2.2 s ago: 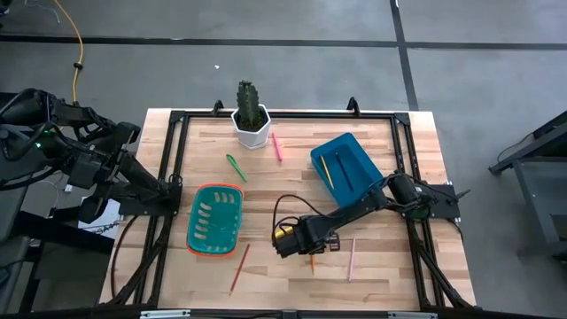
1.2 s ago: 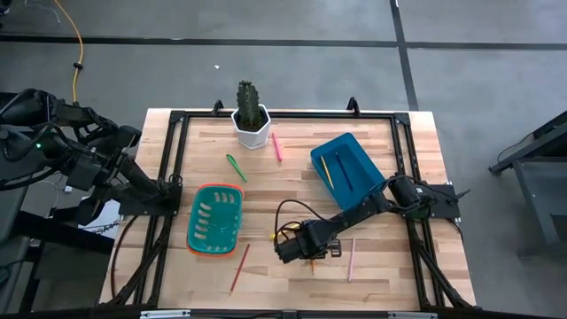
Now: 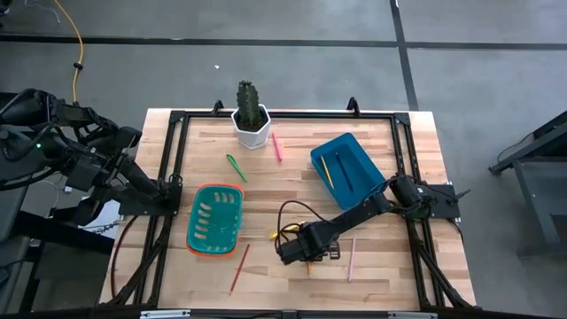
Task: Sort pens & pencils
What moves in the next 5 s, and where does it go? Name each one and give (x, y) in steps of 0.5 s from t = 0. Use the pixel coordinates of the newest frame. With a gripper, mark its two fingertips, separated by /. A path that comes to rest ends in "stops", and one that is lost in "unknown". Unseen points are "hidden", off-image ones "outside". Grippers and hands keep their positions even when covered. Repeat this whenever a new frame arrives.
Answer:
orange pencil: (307, 252) (303, 241) (300, 210) (302, 177) (307, 158) (324, 140) (356, 116) (362, 127) (362, 146) (362, 166) (352, 166)
robot's left gripper: (158, 191)/(153, 199) (158, 191)/(153, 199) (158, 191)/(153, 199) (156, 195)/(151, 203) (155, 195)/(150, 203) (158, 191)/(153, 199) (163, 178)/(160, 187) (166, 168)/(163, 177) (166, 165)/(164, 174) (168, 168)/(166, 177) (169, 172)/(167, 182)
robot's right gripper: (310, 257)/(311, 257) (305, 246)/(305, 245) (306, 213)/(306, 213) (305, 185)/(305, 185) (309, 166)/(309, 166) (320, 149)/(320, 149) (354, 128)/(354, 128) (377, 120)/(377, 120) (384, 152)/(384, 152) (362, 170)/(362, 170) (351, 172)/(352, 172)

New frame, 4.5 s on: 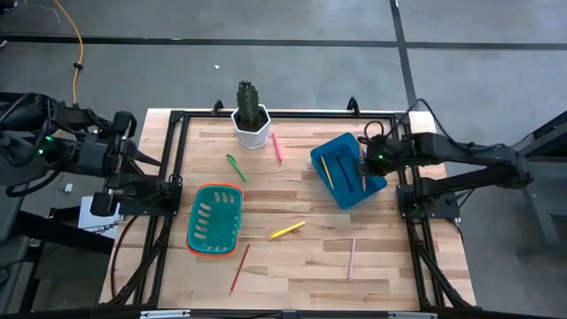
orange pencil: (362, 166) (352, 166) (344, 168) (341, 171) (337, 174) stops
robot's left gripper: (168, 168)/(166, 177) (169, 172)/(167, 182) (169, 173)/(167, 182) (169, 172)/(167, 181) (164, 140)/(164, 149) (156, 117)/(155, 125) (69, 143)/(63, 155) outside outside outside (105, 174)/(99, 181)
robot's right gripper: (362, 170)/(362, 170) (351, 172)/(352, 172) (342, 175)/(345, 175) (335, 170)/(339, 170) (317, 163)/(320, 162) (316, 187)/(318, 186) stops

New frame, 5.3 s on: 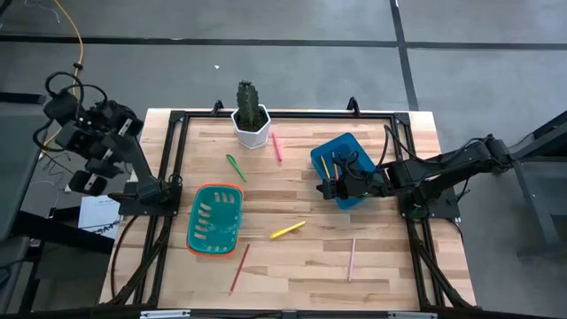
robot's left gripper: (127, 166)/(122, 174) (73, 175)/(67, 183) (83, 175)/(77, 182) (84, 165)/(80, 174) (107, 161)/(105, 167) (92, 169)/(90, 172) (69, 162)/(67, 165) (91, 160)/(89, 164) (104, 156)/(102, 160) (113, 155)/(111, 158) (94, 162)/(92, 165)

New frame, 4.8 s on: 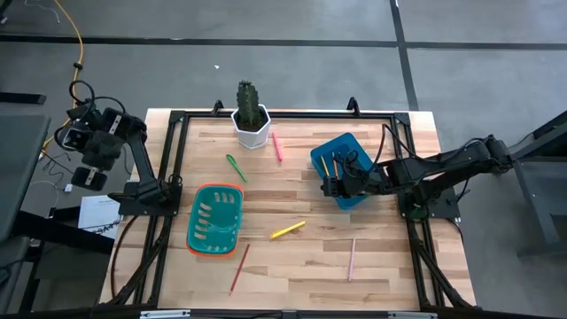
robot's left gripper: (103, 157)/(102, 160) (77, 167)/(74, 170) (34, 160)/(32, 163) (16, 165)/(15, 167) (52, 175)/(50, 177) (115, 175)/(113, 178) (178, 177)/(177, 180) (184, 157)/(184, 160) (179, 137)/(180, 140) (170, 128)/(172, 131) (164, 94)/(166, 97)
robot's right gripper: (321, 188)/(324, 188) (316, 185)/(319, 184) (304, 184)/(307, 184) (289, 193)/(292, 193) (289, 190)/(291, 190) (289, 190)/(291, 190) (289, 190)/(291, 190) (289, 192)/(291, 191) (288, 197)/(291, 196) (288, 200)/(291, 199) (289, 202)/(291, 200)

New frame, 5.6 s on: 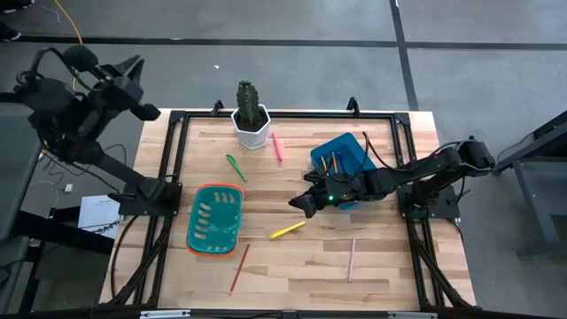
robot's left gripper: (144, 56)/(146, 59) (179, 119)/(179, 122) (186, 149)/(185, 153) (204, 188)/(203, 191) (214, 208)/(213, 210) (219, 206)/(218, 208) (206, 202)/(205, 204) stops
robot's right gripper: (289, 204)/(291, 202) (289, 204)/(291, 202) (288, 202)/(290, 200) (287, 201)/(289, 199) (285, 203)/(286, 201) (281, 225)/(283, 221) (278, 231)/(279, 227) (286, 231)/(286, 227) (287, 231)/(287, 226) (290, 231)/(290, 227) (292, 232)/(292, 228)

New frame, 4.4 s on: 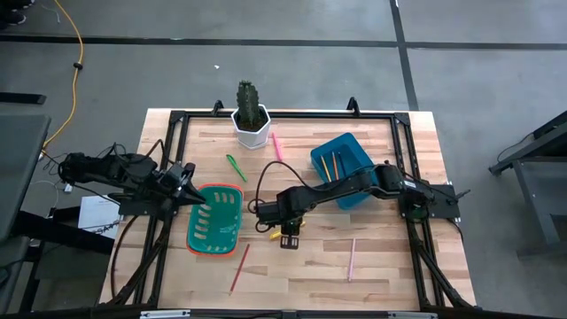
robot's left gripper: (206, 201)/(205, 203) (206, 201)/(205, 203) (206, 201)/(205, 203) (206, 201)/(205, 203) (207, 203)/(206, 205) (209, 199)/(208, 201) (222, 205)/(221, 207) (241, 214)/(240, 216) (255, 215)/(254, 217) (267, 221)/(266, 223) (275, 213)/(275, 220)
robot's right gripper: (290, 231)/(290, 227) (292, 232)/(292, 227) (291, 228)/(292, 224) (291, 230)/(291, 225) (274, 230)/(275, 226) (246, 192)/(248, 187) (263, 153)/(265, 147) (324, 145)/(325, 139) (343, 165)/(343, 161) (357, 166)/(356, 162) (355, 171)/(355, 168)

